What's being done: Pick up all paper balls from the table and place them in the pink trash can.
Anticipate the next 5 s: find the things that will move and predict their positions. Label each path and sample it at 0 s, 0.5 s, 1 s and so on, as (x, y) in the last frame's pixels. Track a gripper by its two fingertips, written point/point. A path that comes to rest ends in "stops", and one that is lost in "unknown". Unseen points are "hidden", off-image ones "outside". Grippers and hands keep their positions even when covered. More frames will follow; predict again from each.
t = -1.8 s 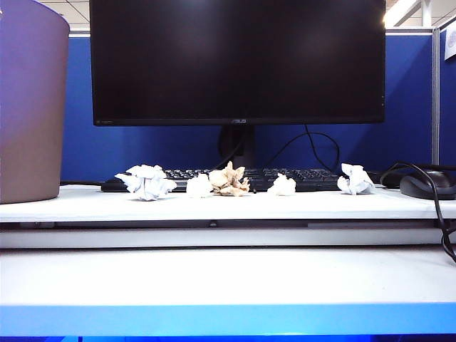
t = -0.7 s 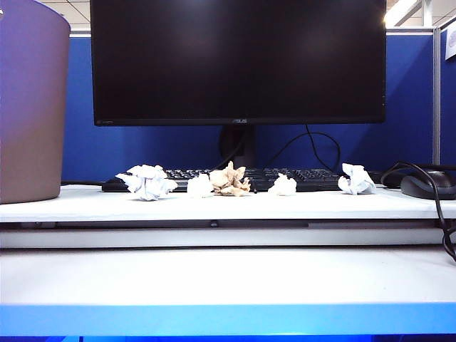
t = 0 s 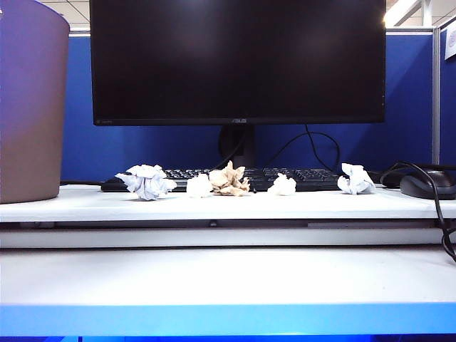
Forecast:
large white paper ball: (147, 182) (147, 182) (146, 182) (143, 182) (138, 182) (139, 181) (142, 176) (137, 114) hidden hidden hidden
robot's left gripper: outside (160, 96)/(162, 96) (149, 164)/(173, 170) (133, 166)/(167, 178) (129, 161)/(162, 175) (124, 184)/(137, 190) (130, 186)/(133, 187) (123, 115)/(126, 115) outside outside outside

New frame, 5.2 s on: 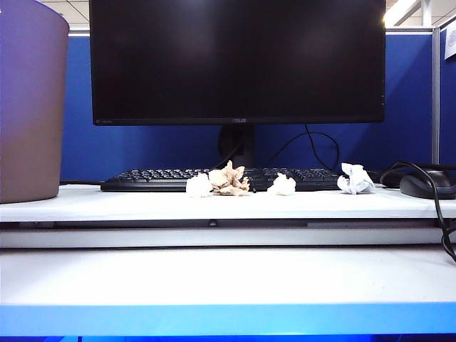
small white paper ball: (199, 186) (199, 186) (199, 186) (199, 186) (199, 186) (200, 186) (204, 186) (203, 176) (193, 117) (175, 48) hidden
robot's left gripper: outside outside outside (187, 134)/(223, 125) (179, 183)/(215, 183) (183, 185)/(218, 185) (195, 184)/(207, 184) (200, 181)/(202, 181) (197, 124)/(199, 124) (169, 42)/(172, 41) outside

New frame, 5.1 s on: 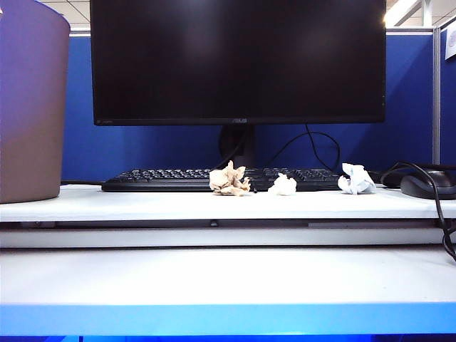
robot's left gripper: outside outside outside outside outside (210, 92)/(238, 74) (218, 146)/(246, 135) (224, 160)/(252, 153) (224, 181)/(251, 176) (234, 184)/(236, 183) (227, 123)/(229, 122)

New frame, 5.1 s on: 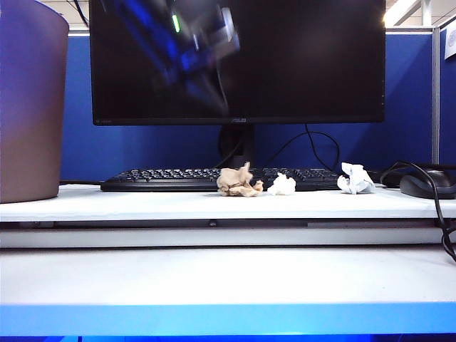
brown paper ball: (238, 182) (238, 182) (238, 182) (240, 173) (239, 124) hidden hidden hidden hidden hidden hidden
robot's left gripper: (223, 106)/(226, 105) (207, 125)/(245, 113) (214, 175)/(255, 165) (233, 187)/(238, 185) (235, 125)/(240, 123) (168, 13)/(173, 12) outside outside outside outside outside

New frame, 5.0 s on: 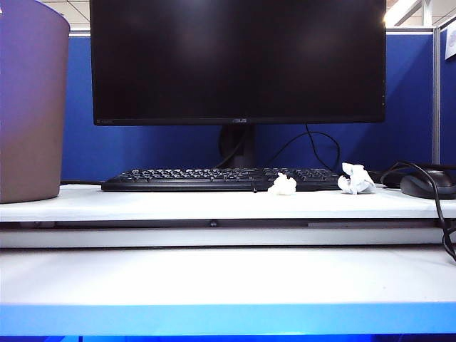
small white paper ball: (282, 185) (282, 185) (282, 185) (282, 185) (282, 185) (282, 185) (283, 185) (285, 184) (288, 179) (284, 126) hidden
robot's left gripper: outside outside (266, 94)/(312, 69) (270, 171)/(316, 160) (266, 183)/(313, 177) (267, 178)/(307, 173) (267, 192)/(305, 190) (281, 193)/(286, 193) (286, 193)/(289, 193) (281, 145)/(284, 145) outside

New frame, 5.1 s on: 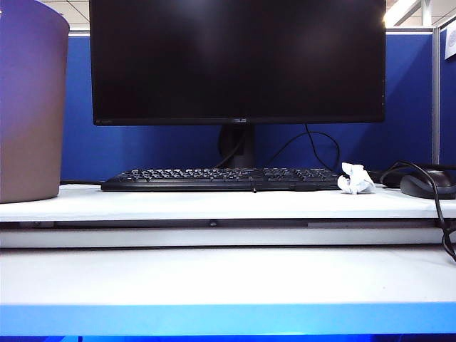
robot's left gripper: outside outside outside outside outside (311, 56)/(360, 12) (326, 98)/(376, 64) (332, 130)/(381, 111) (326, 157)/(372, 158) (332, 157)/(378, 161) (336, 169)/(373, 173)

